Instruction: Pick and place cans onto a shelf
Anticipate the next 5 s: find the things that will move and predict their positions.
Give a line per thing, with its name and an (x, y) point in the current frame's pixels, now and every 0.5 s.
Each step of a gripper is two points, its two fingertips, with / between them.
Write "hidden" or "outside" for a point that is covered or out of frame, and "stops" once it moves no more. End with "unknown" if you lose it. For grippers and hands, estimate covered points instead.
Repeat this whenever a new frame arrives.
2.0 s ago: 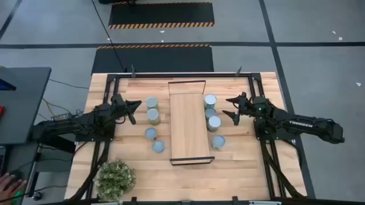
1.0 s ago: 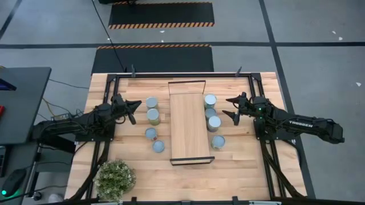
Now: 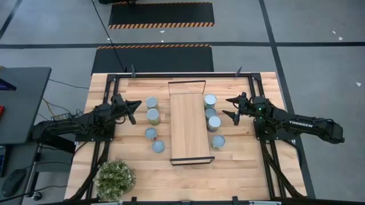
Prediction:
robot's left gripper: (141, 101)/(141, 102) (141, 100)/(141, 101) (138, 95)/(138, 96) (140, 96)/(140, 98) (139, 94)/(140, 97) (139, 94)/(140, 97) (140, 95)/(140, 97) (142, 100)/(143, 103) (137, 92)/(139, 96) (137, 93)/(139, 96) (142, 99)/(143, 102)
robot's right gripper: (222, 110)/(226, 100) (222, 110)/(226, 99) (223, 104)/(226, 94) (223, 104)/(226, 95) (218, 102)/(223, 92) (213, 102)/(219, 91) (213, 106)/(217, 93) (211, 107)/(215, 94) (208, 105)/(211, 92) stops

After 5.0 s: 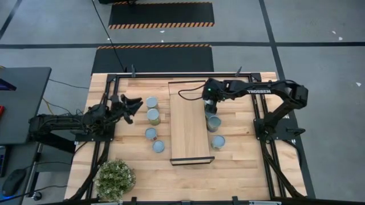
tall can with yellow-green label: (210, 102) (210, 102) (210, 100) (205, 100) (198, 101) stops
robot's right gripper: (206, 106)/(209, 93) (208, 106)/(210, 95) (210, 104)/(213, 94) (199, 108)/(200, 96) (198, 107)/(198, 95) (197, 106)/(198, 95) (197, 107)/(197, 95) (197, 107)/(197, 94) (197, 107)/(197, 93) (195, 105)/(195, 90) (196, 109)/(198, 94)

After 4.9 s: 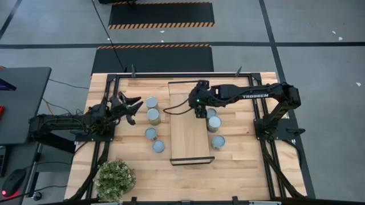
robot's left gripper: (141, 97)/(143, 102) (140, 96)/(142, 101) (141, 97)/(143, 101) (144, 100)/(147, 105) (145, 96)/(150, 102) (140, 99)/(143, 108) (148, 105)/(143, 114) (153, 107)/(147, 115) (149, 97)/(146, 106) (140, 94)/(140, 107) (148, 94)/(149, 107)
robot's right gripper: (194, 107)/(195, 92) (201, 113)/(204, 98) (206, 101)/(213, 88) (205, 98)/(212, 85) (204, 102)/(209, 89) (204, 103)/(209, 90) (201, 104)/(207, 91) (200, 104)/(206, 91) stops

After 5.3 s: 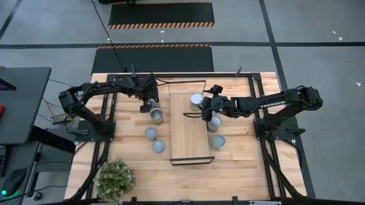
tall can with pale label: (154, 102) (155, 102) (159, 101) (163, 100) (180, 105) (182, 102) stops
robot's left gripper: (151, 94)/(151, 106) (154, 94)/(154, 106) (155, 87)/(156, 98) (163, 93)/(164, 104) (179, 98)/(180, 109) (179, 97)/(181, 107) (177, 99)/(181, 110) (177, 95)/(181, 108) (176, 95)/(178, 109) (176, 90)/(178, 104) (170, 101)/(171, 115)
robot's right gripper: (198, 105)/(203, 91) (198, 105)/(203, 91) (199, 104)/(204, 90) (202, 103)/(208, 89) (205, 104)/(211, 90) (206, 105)/(212, 92) (205, 105)/(211, 91) (205, 105)/(211, 91) (202, 104)/(208, 91) (201, 103)/(208, 90) (202, 112)/(207, 98)

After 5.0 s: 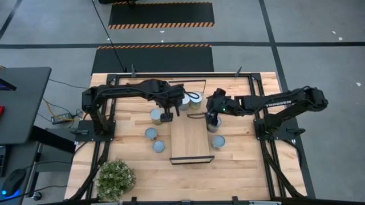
tall can with green label: (157, 117) (157, 117) (158, 117) (159, 116) (161, 115) (162, 114) (169, 114) (178, 119) (178, 119) (179, 117) (180, 116)
robot's left gripper: (170, 101)/(171, 115) (160, 106)/(161, 120) (146, 108)/(148, 121) (155, 107)/(157, 120) (158, 107)/(161, 119) (160, 108)/(163, 118) (170, 105)/(171, 117) (179, 112)/(179, 123) (180, 112)/(177, 126) (181, 110)/(176, 124) (185, 109)/(179, 123)

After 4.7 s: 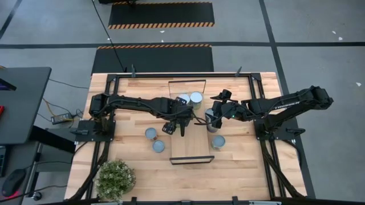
tall can with silver lid: (214, 124) (214, 124) (214, 124) (214, 124) (214, 124) (214, 124) (214, 124) (206, 120) (198, 117) (194, 114) (194, 112)
robot's left gripper: (182, 110)/(176, 123) (187, 109)/(180, 122) (188, 106)/(181, 120) (177, 107)/(175, 122) (166, 103)/(168, 116) (162, 100)/(165, 113) stops
robot's right gripper: (205, 113)/(210, 98) (205, 113)/(210, 98) (205, 113)/(210, 98) (206, 120)/(210, 105) (210, 126)/(212, 111) (209, 129)/(210, 115) (212, 128)/(213, 116) (202, 118)/(206, 107) (193, 121)/(197, 110) (191, 120)/(195, 108) (189, 118)/(194, 106)

